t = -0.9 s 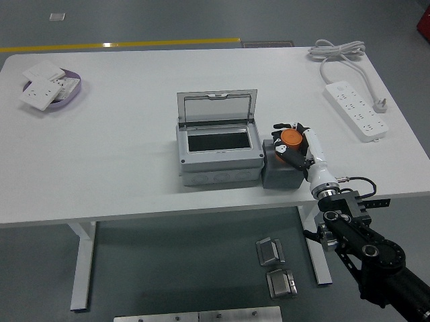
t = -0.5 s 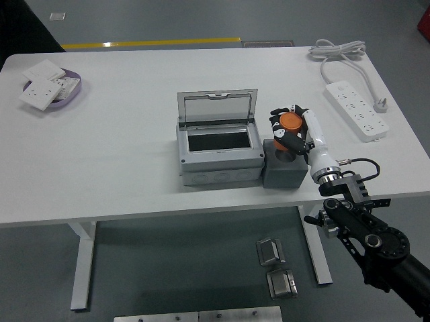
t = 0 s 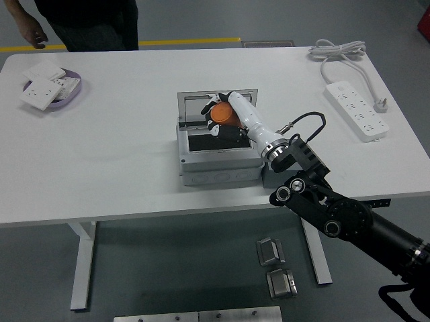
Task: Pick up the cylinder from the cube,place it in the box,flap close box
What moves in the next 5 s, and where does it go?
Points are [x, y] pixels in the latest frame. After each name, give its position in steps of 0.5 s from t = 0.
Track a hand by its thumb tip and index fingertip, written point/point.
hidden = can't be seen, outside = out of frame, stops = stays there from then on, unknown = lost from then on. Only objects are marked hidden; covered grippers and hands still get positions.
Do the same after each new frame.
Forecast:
orange cylinder: [228, 116] [214, 127] [222, 132] [229, 138] [233, 141] [233, 142] [212, 149] hidden hidden hidden hidden
grey box with transparent hinged lid: [220, 140] [220, 140] [220, 140] [220, 141] [220, 140] [220, 140] [220, 140] [220, 141] [220, 148] stops
white and black robot hand: [211, 129]/[202, 112] [203, 144]/[196, 111] [209, 143]/[201, 119] [206, 146]/[199, 124] [200, 116]/[196, 94] [206, 80]/[205, 59] [205, 89]/[204, 72] [207, 105]/[206, 87] [204, 125]/[200, 105] [201, 137]/[197, 117] [204, 146]/[198, 125]
human hand on the left: [47, 40]/[44, 47] [111, 35]/[116, 41] [146, 17]/[147, 22] [165, 8]/[165, 12] [163, 9]/[165, 14] outside [163, 4]/[164, 8] [161, 8]/[162, 14] [158, 6]/[160, 11] outside [71, 5]/[73, 10]
human hand on the right: outside [205, 85]/[208, 95] [209, 92]/[212, 104] [211, 96]/[214, 110] [234, 94]/[237, 107] [230, 122]/[234, 140] [239, 131]/[236, 145] [230, 96]/[227, 108] [218, 92]/[220, 105] [209, 97]/[214, 107] [197, 94]/[211, 110]

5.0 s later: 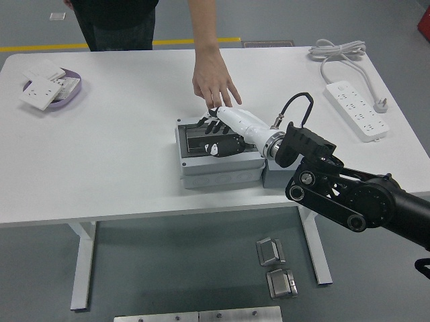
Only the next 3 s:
white and black robot hand: [204, 146]/[198, 125] [245, 106]/[245, 85] [336, 90]/[339, 52] [360, 74]/[370, 52] [370, 64]/[384, 48] [363, 76]/[377, 62] [362, 82]/[376, 68]

